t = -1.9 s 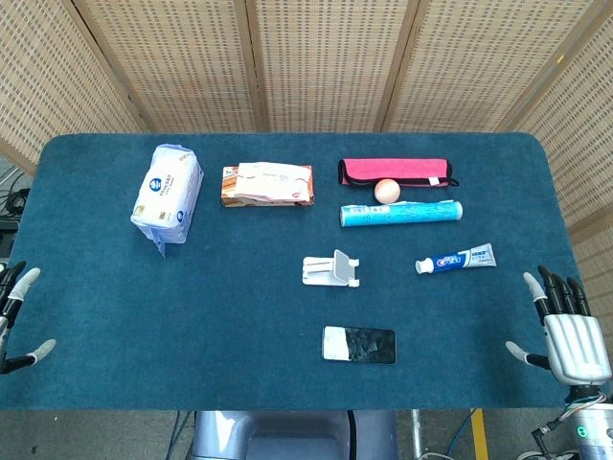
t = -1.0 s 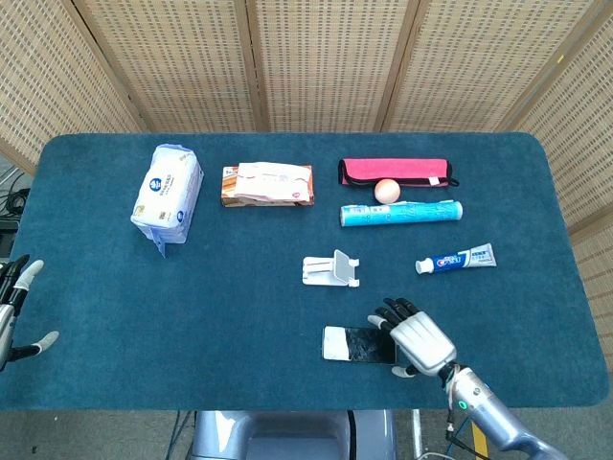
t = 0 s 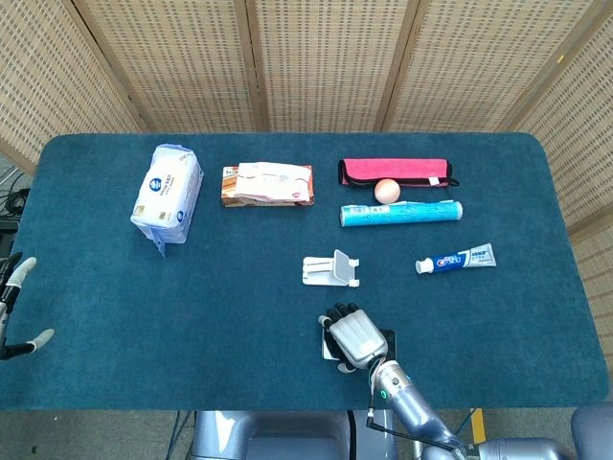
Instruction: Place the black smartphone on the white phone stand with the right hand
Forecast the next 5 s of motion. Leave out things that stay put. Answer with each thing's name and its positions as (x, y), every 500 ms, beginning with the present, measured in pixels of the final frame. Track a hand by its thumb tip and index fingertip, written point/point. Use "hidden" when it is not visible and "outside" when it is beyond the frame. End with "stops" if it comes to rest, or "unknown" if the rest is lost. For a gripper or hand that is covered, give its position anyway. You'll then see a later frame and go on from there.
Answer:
black smartphone: (359, 345) (359, 345) (358, 340) (351, 341) (351, 316) (365, 262) (350, 247) (330, 255) (328, 257) (332, 258) (335, 259)
left robot hand: (53, 331)/(35, 259) (50, 331)/(32, 259) (52, 331)/(34, 259) (52, 331)/(34, 259) (54, 330)/(37, 258) (57, 326)/(41, 255) (59, 321)/(43, 251) stops
right robot hand: (339, 366)/(320, 319) (342, 364)/(325, 318) (338, 358)/(323, 316) (332, 359)/(316, 316) (332, 334)/(320, 287) (347, 276)/(346, 223) (335, 263)/(332, 210) (316, 273)/(307, 225) (313, 276)/(304, 229) (317, 274)/(308, 228) (320, 275)/(313, 230)

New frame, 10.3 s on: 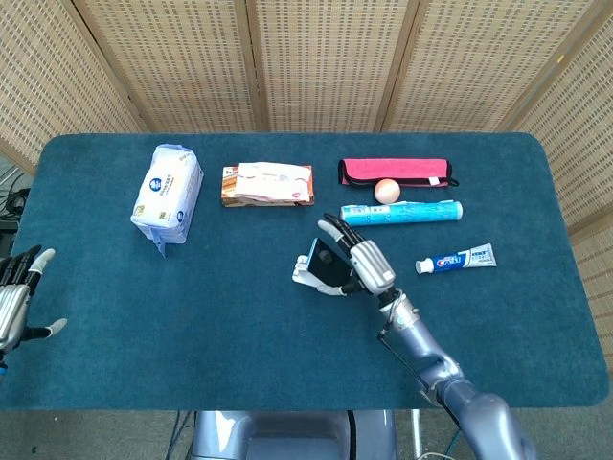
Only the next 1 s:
left robot hand: (65, 320)/(54, 251) (61, 323)/(47, 252) (57, 329)/(40, 258)
right robot hand: (318, 287)/(319, 222) (364, 289)/(357, 224) (466, 317)/(480, 248)

